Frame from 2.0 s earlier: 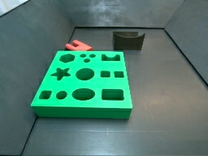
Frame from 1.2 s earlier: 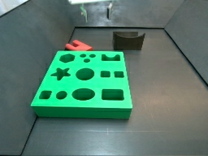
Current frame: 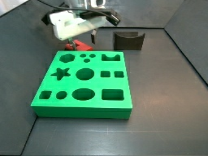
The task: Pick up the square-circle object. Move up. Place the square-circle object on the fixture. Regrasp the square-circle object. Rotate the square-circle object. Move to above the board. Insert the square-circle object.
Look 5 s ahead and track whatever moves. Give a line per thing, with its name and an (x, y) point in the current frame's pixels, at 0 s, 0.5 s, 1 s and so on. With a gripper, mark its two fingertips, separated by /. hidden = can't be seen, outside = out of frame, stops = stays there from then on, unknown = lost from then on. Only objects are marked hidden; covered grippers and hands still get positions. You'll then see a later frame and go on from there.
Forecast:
red two-pronged square-circle peg: (80, 48) (81, 47) (81, 47) (82, 47) (81, 46) (81, 44) (80, 35) (79, 24) (77, 9) (82, 3) (97, 5)
gripper: (94, 44)/(78, 51) (94, 47)/(78, 54) (92, 48)/(78, 56) (89, 50)/(82, 54) (88, 49)/(82, 52) (88, 48)/(82, 51) (87, 38)/(81, 41) (87, 27)/(80, 30) (86, 11)/(77, 14) (91, 7)/(81, 9) (104, 10)/(93, 11)

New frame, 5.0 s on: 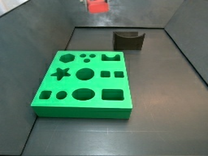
red two-pronged square-circle peg: (97, 5) (110, 6) (121, 2) (126, 1) (130, 5) (129, 15) (128, 25) (128, 35) (129, 37) stops
gripper: (104, 10)/(93, 11) (116, 12)/(105, 13) (126, 6)/(116, 8) (132, 4)/(122, 5) (138, 4)/(128, 5) (136, 9)/(126, 9) (134, 26)/(125, 26) (134, 37)/(125, 37) (140, 37)/(120, 37) (143, 24)/(123, 24) (147, 10)/(124, 9)

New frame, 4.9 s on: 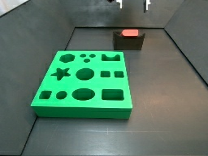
red two-pronged square-circle peg: (129, 37) (129, 37) (129, 37) (129, 37) (129, 37) (129, 37) (129, 37) (129, 37) (129, 37) (125, 33) (117, 21)
gripper: (145, 12)/(124, 11) (150, 1)/outside (149, 2)/outside (148, 1)/outside outside outside outside (141, 9)/(120, 8) (138, 25)/(118, 24) (137, 35)/(119, 35) (127, 30)/(119, 30)

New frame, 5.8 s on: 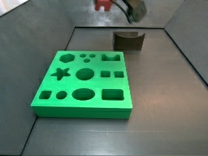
red two-pronged square-circle peg: (103, 2) hidden hidden (96, 1) (93, 1) (92, 1) stops
gripper: (109, 3)/(99, 3) outside outside outside outside outside outside outside outside outside outside

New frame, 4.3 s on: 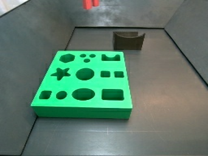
red two-pronged square-circle peg: (91, 1) (91, 1) (91, 1) (90, 3) (90, 12) (90, 24) (91, 34) (91, 36) stops
gripper: outside outside outside outside (86, 11)/(96, 12) (87, 23)/(96, 24) (88, 33)/(96, 34) (83, 33)/(103, 33) (81, 19)/(102, 19) (81, 18)/(102, 16) (82, 19)/(100, 15)

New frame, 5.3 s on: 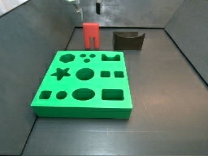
red two-pronged square-circle peg: (91, 36) (91, 36) (91, 36) (91, 36) (91, 36) (91, 36) (91, 36) (91, 36) (91, 36) (91, 32) (91, 28)
gripper: (83, 20)/(99, 15) (86, 21)/(96, 14) (90, 21)/(92, 14) (94, 21)/(89, 14) (98, 20)/(86, 15) (100, 19)/(83, 15) (102, 18)/(81, 17) (102, 18)/(81, 17) (101, 29)/(81, 29) (96, 35)/(87, 35) (97, 22)/(88, 22)

